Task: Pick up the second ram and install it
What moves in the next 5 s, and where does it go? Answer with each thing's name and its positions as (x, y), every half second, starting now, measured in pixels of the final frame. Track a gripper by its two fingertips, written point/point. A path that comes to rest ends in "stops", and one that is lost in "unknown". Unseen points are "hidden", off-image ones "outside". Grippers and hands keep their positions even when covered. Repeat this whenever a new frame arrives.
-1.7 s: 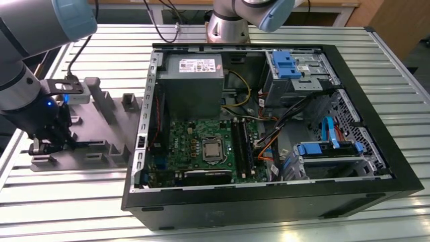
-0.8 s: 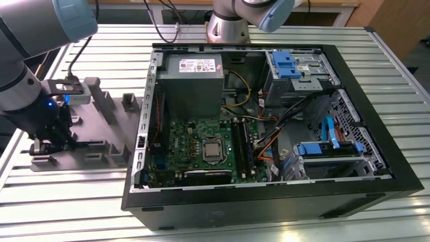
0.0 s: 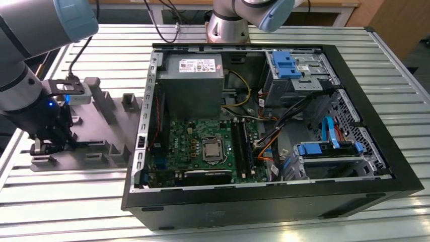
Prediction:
RAM stick: (71, 146) (71, 146) (71, 146) (71, 146) (71, 146) (71, 146) (70, 144) (69, 143) (67, 141) (65, 139) (64, 138)
gripper: (75, 146)/(74, 150) (75, 146)/(74, 150) (75, 148)/(74, 149) (75, 148)/(74, 149) (75, 148)/(74, 149) (75, 148)/(74, 149) (74, 147)/(73, 148) (73, 145)/(72, 147) (71, 144)/(71, 145) (69, 142)/(69, 143) (69, 141)/(68, 143)

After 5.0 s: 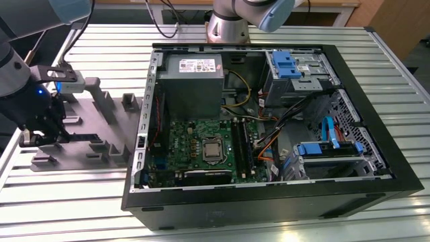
RAM stick: (64, 138) (64, 138) (63, 137) (62, 136) (61, 134) (59, 133) (57, 131) (55, 129) (54, 128) (52, 125) (50, 123)
gripper: (69, 141)/(68, 143) (68, 141)/(68, 143) (68, 140)/(67, 142) (67, 139)/(66, 141) (65, 138)/(65, 139) (64, 136)/(63, 138) (62, 135)/(61, 136) (61, 133)/(60, 135) (59, 131)/(58, 133) (57, 129)/(56, 131) (55, 127)/(55, 129)

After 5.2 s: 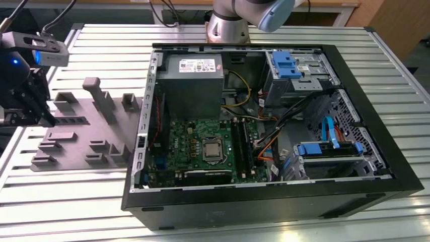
RAM stick: (49, 122) (47, 119) (44, 116) (40, 112) (36, 107) (33, 103) (27, 96) (21, 89) (15, 81) (11, 75) (11, 75)
gripper: (55, 126)/(54, 128) (53, 124)/(52, 126) (50, 122)/(50, 124) (47, 118)/(46, 120) (43, 114)/(43, 116) (40, 109)/(39, 111) (35, 103)/(34, 105) (29, 97)/(28, 98) (23, 89)/(22, 91) (18, 84)/(17, 86) (18, 84)/(17, 86)

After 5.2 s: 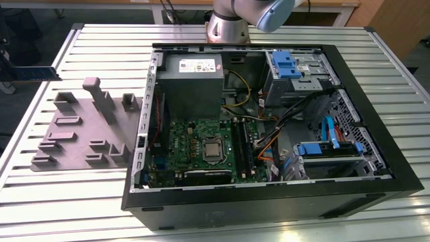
RAM stick: (11, 75) (17, 74) (26, 74) (36, 74) (44, 74) (52, 74) (60, 74) (68, 73) (76, 73) (83, 73) (91, 73)
gripper: (18, 84)/(17, 85) (23, 84)/(22, 85) (32, 83)/(31, 85) (41, 83)/(40, 85) (49, 83)/(49, 85) (57, 83)/(56, 85) (65, 83)/(64, 85) (72, 83)/(72, 85) (80, 83)/(79, 84) (87, 82)/(86, 84) (94, 82)/(93, 84)

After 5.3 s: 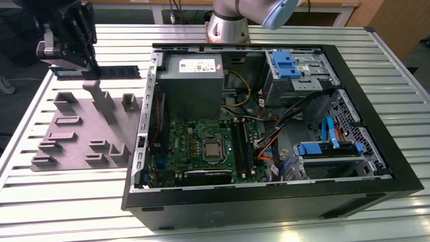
RAM stick: (95, 73) (104, 73) (114, 73) (123, 72) (130, 72) (138, 72) (145, 72) (153, 71) (160, 71) (168, 71) (176, 71)
gripper: (98, 82)/(98, 84) (106, 82)/(106, 84) (114, 82)/(114, 84) (122, 82)/(122, 84) (129, 82)/(129, 83) (137, 82)/(136, 83) (144, 81)/(144, 83) (151, 81)/(150, 83) (158, 81)/(157, 83) (166, 81)/(166, 83) (174, 81)/(174, 82)

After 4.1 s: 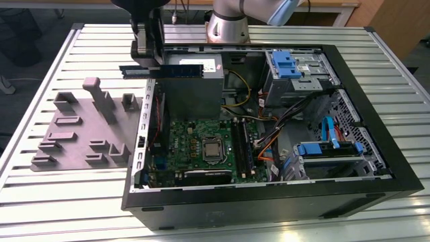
RAM stick: (162, 71) (170, 71) (177, 71) (186, 71) (195, 71) (204, 71) (213, 71) (220, 71) (227, 71) (232, 71) (235, 71)
gripper: (159, 81)/(159, 83) (167, 81)/(167, 83) (175, 81)/(175, 82) (183, 80)/(183, 82) (193, 80)/(193, 82) (203, 80)/(203, 82) (209, 80)/(209, 82) (215, 80)/(215, 81) (221, 80)/(221, 81) (227, 79)/(227, 81) (230, 79)/(231, 81)

